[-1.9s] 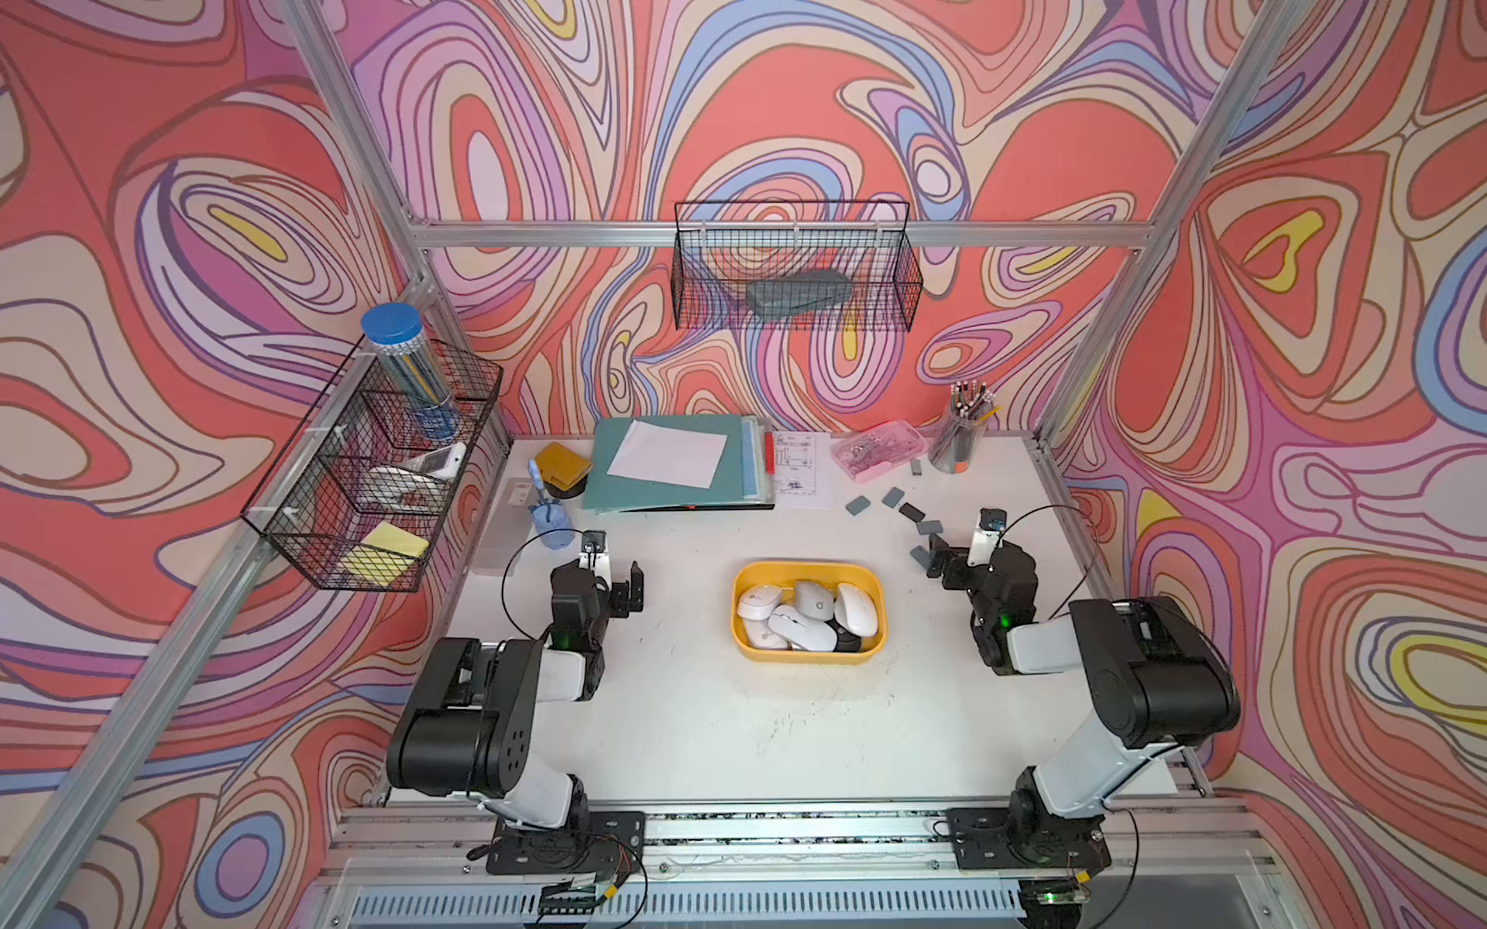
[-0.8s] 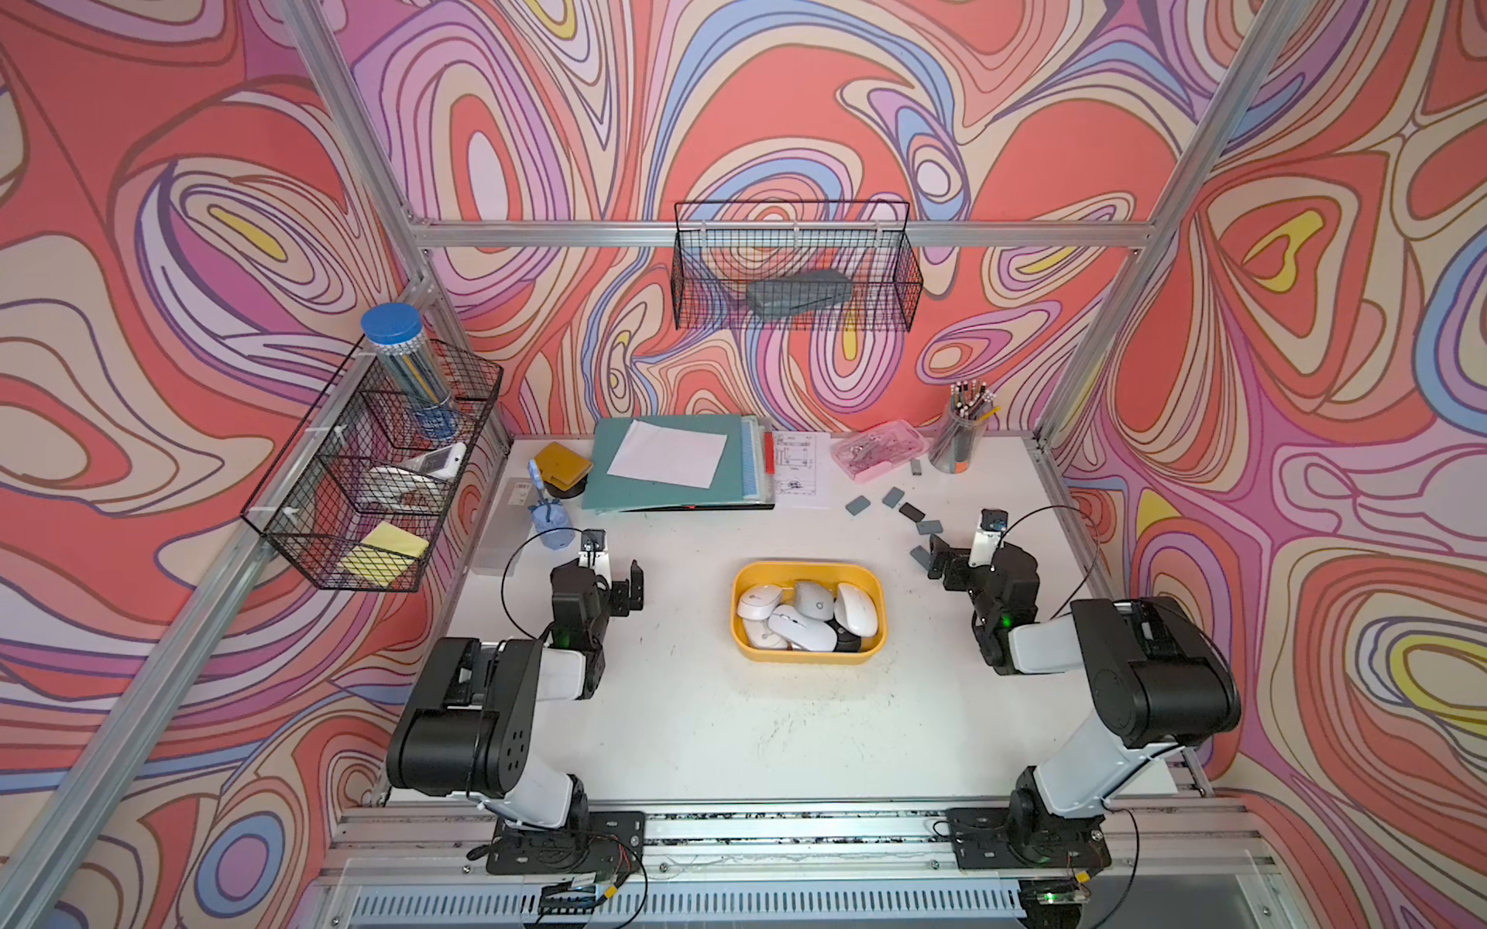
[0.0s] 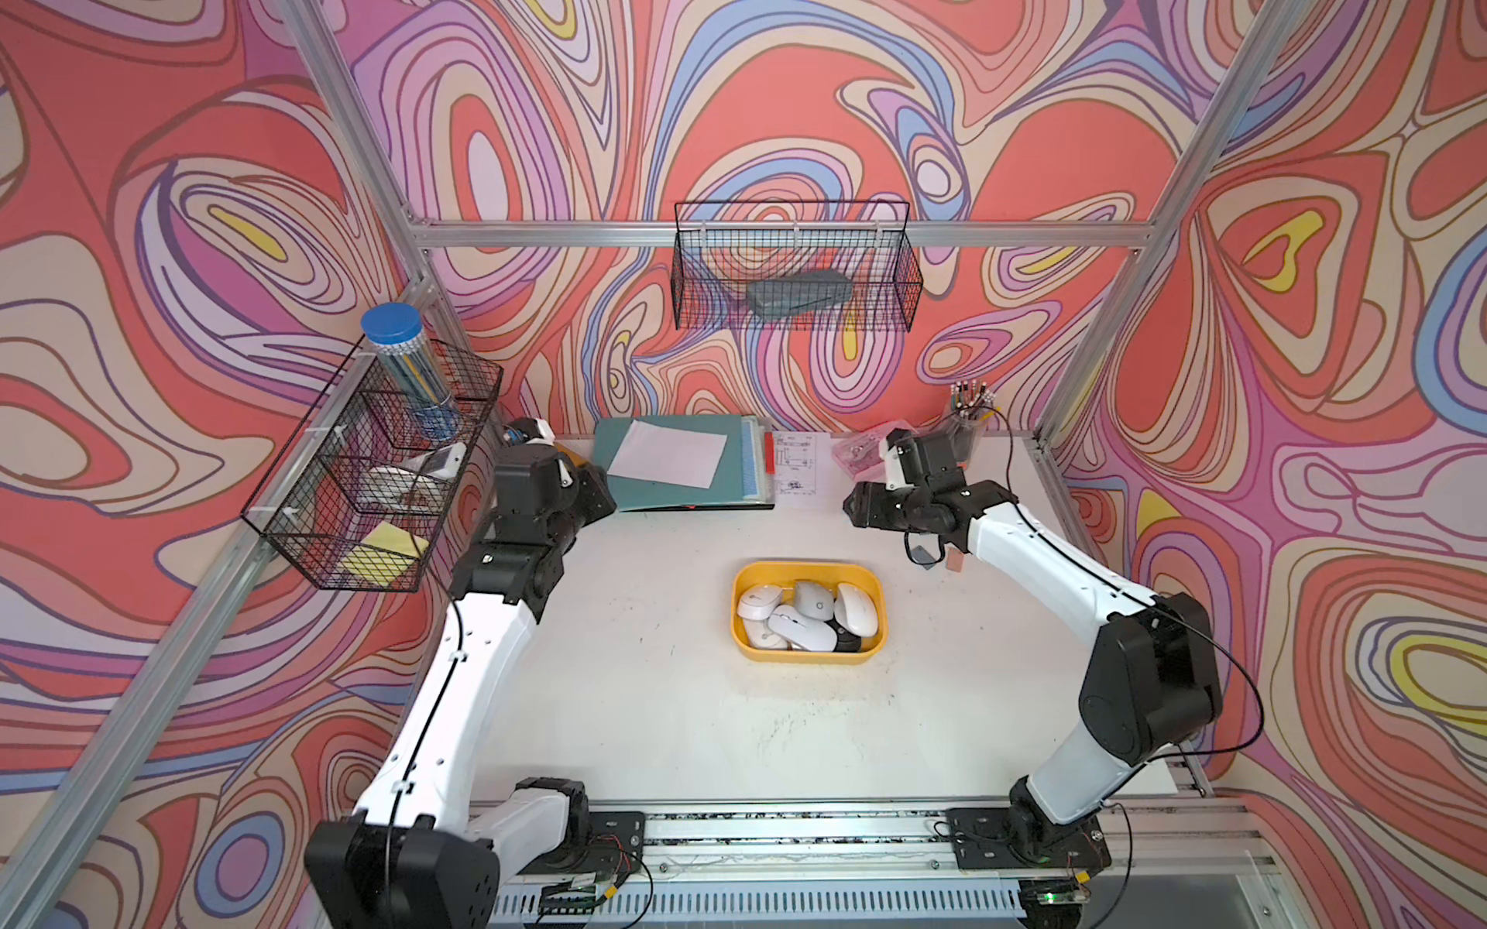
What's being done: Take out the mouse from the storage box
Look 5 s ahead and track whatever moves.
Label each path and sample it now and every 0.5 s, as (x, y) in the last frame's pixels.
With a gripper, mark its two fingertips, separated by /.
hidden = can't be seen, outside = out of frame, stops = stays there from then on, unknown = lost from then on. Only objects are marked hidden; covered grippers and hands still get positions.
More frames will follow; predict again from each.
grey mouse: (813, 602) (813, 602) (813, 602) (813, 602) (813, 602) (811, 601) (812, 593) (873, 573) (929, 618) stops
left gripper: (590, 467)/(613, 504) (615, 507)/(633, 542) (626, 520)/(642, 555) (630, 519)/(647, 555) (633, 518)/(650, 554) stops
right gripper: (848, 499)/(874, 516) (811, 571)/(856, 585) (796, 590)/(847, 602) (791, 589)/(843, 601) (790, 593)/(840, 603) (792, 594)/(832, 603) (792, 586)/(834, 596) (852, 568)/(896, 577) (906, 612)/(953, 623) (901, 620)/(959, 632) (892, 592)/(950, 609)

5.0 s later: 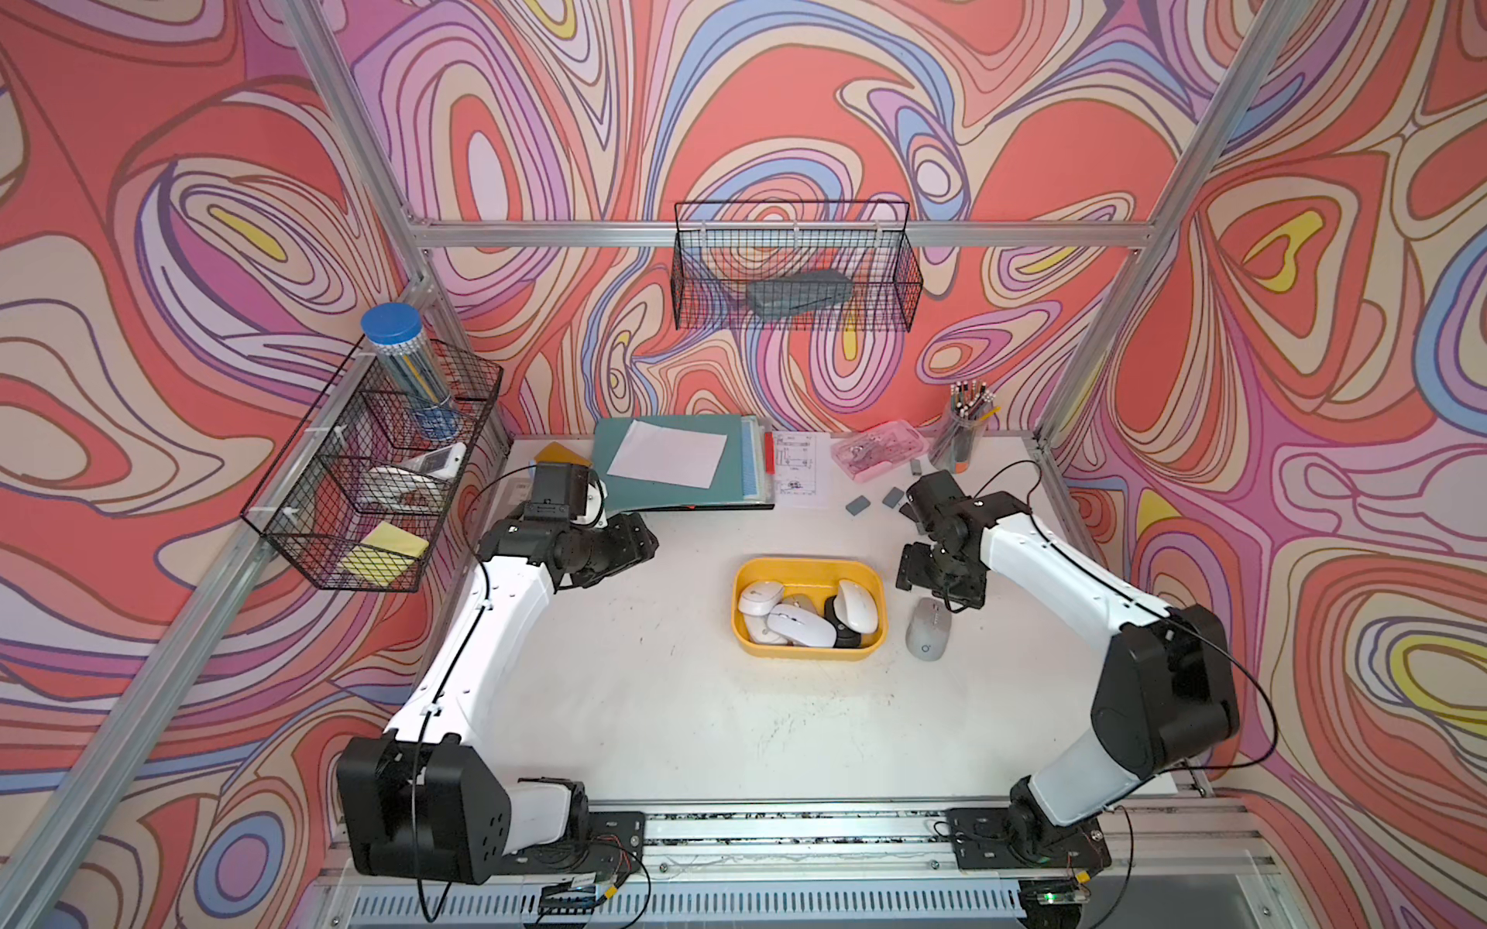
slim white mouse: (802, 625) (802, 625) (803, 626) (803, 627) (804, 627) (804, 625) (806, 625) (808, 625) (812, 623) (823, 611) (878, 575)
right gripper: (899, 590)/(957, 608) (790, 615)/(843, 613) (788, 624)/(839, 615) (786, 633)/(835, 617) (787, 637)/(833, 616) (792, 632)/(836, 611) (788, 634)/(832, 613) (788, 636)/(832, 615) (791, 635)/(829, 614) (802, 622)/(838, 602) (857, 576)/(897, 570)

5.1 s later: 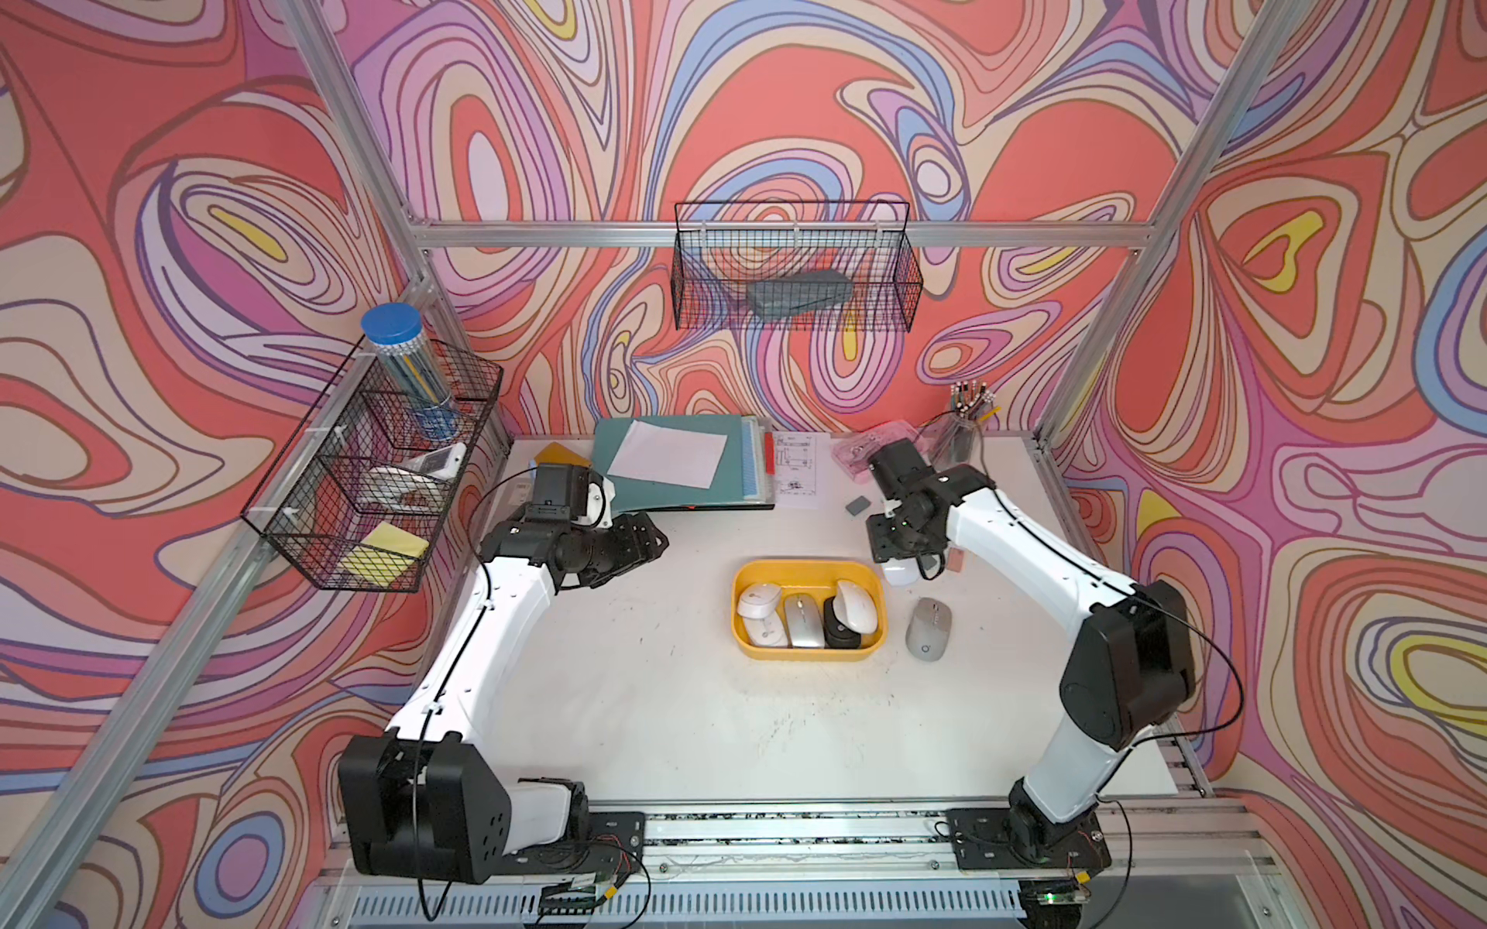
slim white mouse: (899, 562) (981, 593) (990, 627) (990, 629) (990, 629) (990, 629) hidden hidden (990, 629) hidden (990, 629)
silver mouse: (804, 620) (804, 620) (804, 620) (804, 620) (804, 620) (804, 620) (805, 620) (807, 614) (801, 589) (852, 632) (908, 716)
right gripper: (878, 560)/(920, 560) (959, 584)/(1004, 597) (966, 613)/(1014, 630) (951, 610)/(1015, 632) (821, 575)/(874, 577) (781, 619)/(831, 617) (783, 624)/(829, 623) (786, 620)/(828, 617) (780, 592)/(822, 588) (829, 632)/(874, 632) (885, 710)/(933, 717)

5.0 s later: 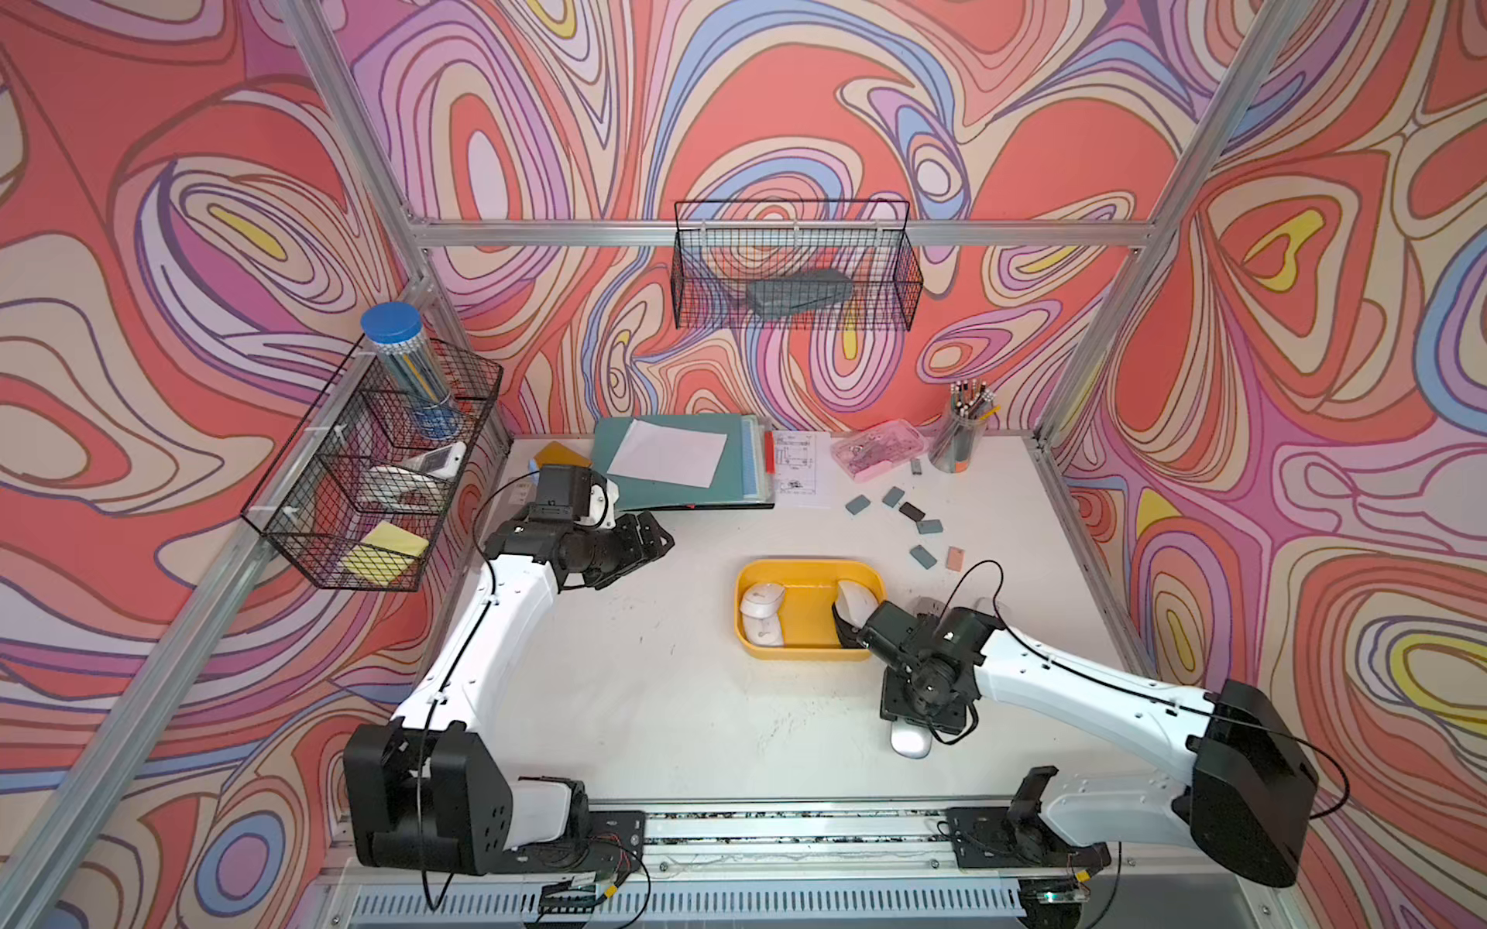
rounded white mouse: (760, 602) (760, 602) (760, 602) (760, 602) (760, 602) (760, 602) (765, 605) (784, 615) (802, 622) stops
right gripper: (888, 715)/(936, 722) (864, 720)/(918, 732) (846, 694)/(911, 706) (825, 680)/(883, 679) (759, 623)/(813, 622) (744, 595)/(796, 603) (751, 594)/(802, 604) (771, 598)/(824, 607) (786, 606)/(842, 619) (783, 612)/(840, 634) (781, 614)/(835, 629)

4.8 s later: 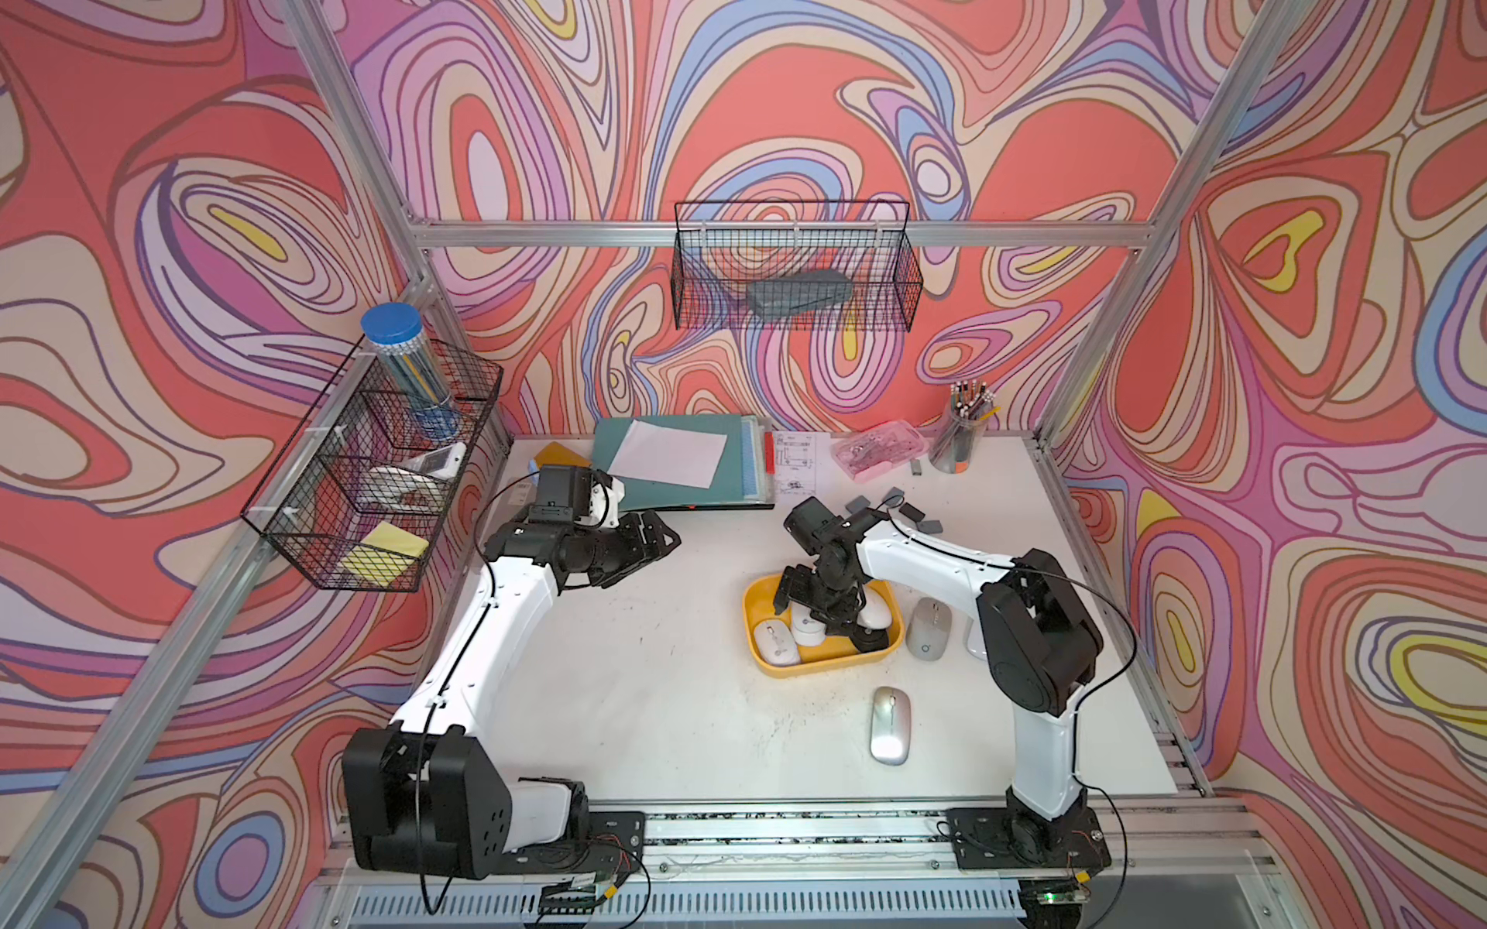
rounded white mouse: (808, 620) (808, 620) (792, 602) (806, 599) hidden hidden (950, 739) stops
right gripper: (778, 611)/(836, 634) (785, 618)/(832, 622) (771, 599)/(815, 604) (784, 598)/(830, 597) (882, 654)/(929, 665) (919, 699)/(970, 723) (919, 713)/(979, 745) (895, 651)/(950, 675) (774, 624)/(827, 624) (756, 636)/(808, 633) (764, 639)/(815, 634)

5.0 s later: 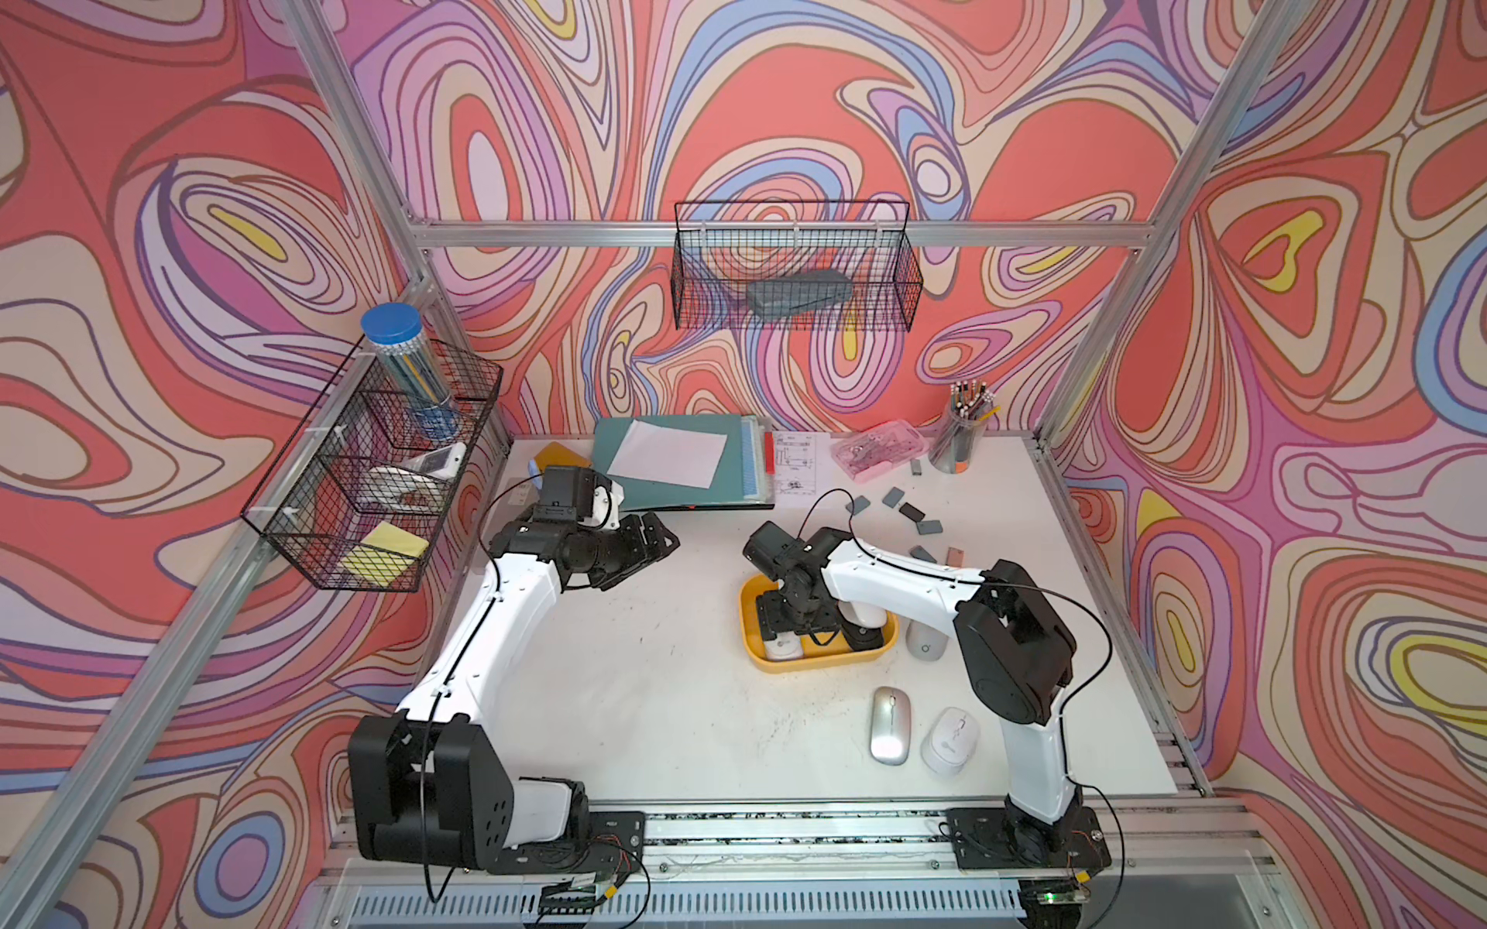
flat white mouse: (781, 636) (792, 634) (795, 634) (796, 634) (793, 608) hidden hidden (818, 725) stops
right gripper: (764, 639)/(815, 634) (770, 625)/(823, 624) (770, 635)/(821, 643) (773, 642)/(820, 648) (770, 615)/(816, 618) (794, 679)/(841, 680) (807, 742)/(855, 741) (785, 740)/(844, 733) (802, 629)/(858, 618) (813, 609)/(869, 598) (808, 608)/(866, 596)

